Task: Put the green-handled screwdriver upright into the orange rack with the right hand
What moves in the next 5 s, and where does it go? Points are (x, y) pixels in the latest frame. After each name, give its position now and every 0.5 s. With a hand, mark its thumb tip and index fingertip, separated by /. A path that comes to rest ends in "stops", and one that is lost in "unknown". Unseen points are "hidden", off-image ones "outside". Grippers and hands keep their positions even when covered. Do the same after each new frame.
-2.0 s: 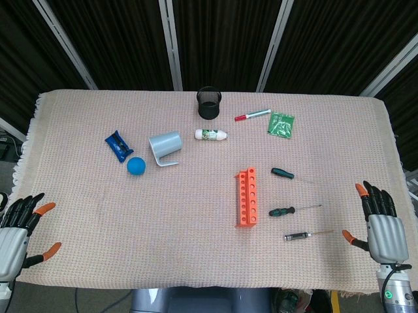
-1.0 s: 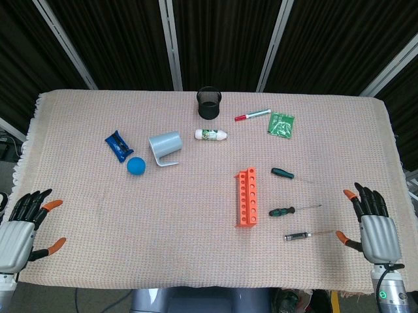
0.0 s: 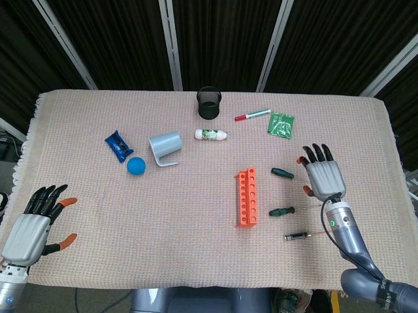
green-handled screwdriver: (289, 175) (289, 175) (289, 175) (289, 175) (289, 178) (289, 177) (289, 177) (289, 177) (287, 176) (280, 172) (274, 166)
left robot hand: (76, 234)/(76, 200) (76, 234)/(77, 200) (73, 235)/(74, 200) (72, 235)/(72, 201) (73, 235)/(72, 201) (70, 236)/(70, 202) (70, 236)/(69, 202) (69, 236)/(68, 202) (69, 236)/(68, 202) (70, 236)/(69, 202) (73, 238)/(74, 203)
right robot hand: (304, 186)/(297, 161) (291, 180)/(283, 158) (281, 178)/(273, 163) (282, 180)/(275, 167) (282, 183)/(276, 173) (283, 183)/(277, 172) (283, 183)/(276, 172) (283, 183)/(277, 173) (281, 181)/(277, 171) (276, 176)/(276, 165) (272, 171)/(275, 158)

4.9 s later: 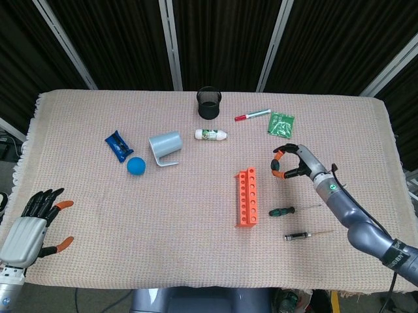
green-handled screwdriver: (275, 167) (271, 164) (261, 163) (258, 164) (256, 165) (256, 165) (259, 164) (259, 166) (257, 171) (256, 174) (254, 175)
right robot hand: (273, 172)/(276, 159) (269, 166)/(272, 153) (259, 166)/(261, 153) (256, 167)/(258, 155) (253, 169)/(256, 156) (253, 168)/(256, 156) (257, 168)/(259, 156) (257, 170)/(259, 157) (255, 175)/(257, 162) (254, 178)/(256, 165) (254, 179)/(255, 164)

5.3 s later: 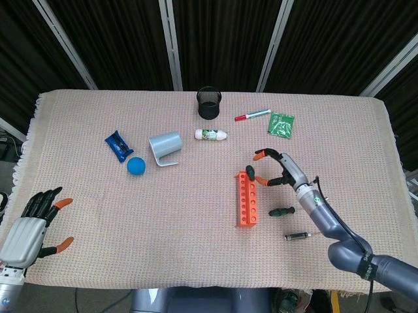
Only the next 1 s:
left robot hand: (72, 237)/(72, 200) (69, 236)/(68, 198) (65, 233)/(63, 195)
right robot hand: (255, 178)/(254, 159) (270, 170)/(269, 149) (313, 181)/(314, 151)

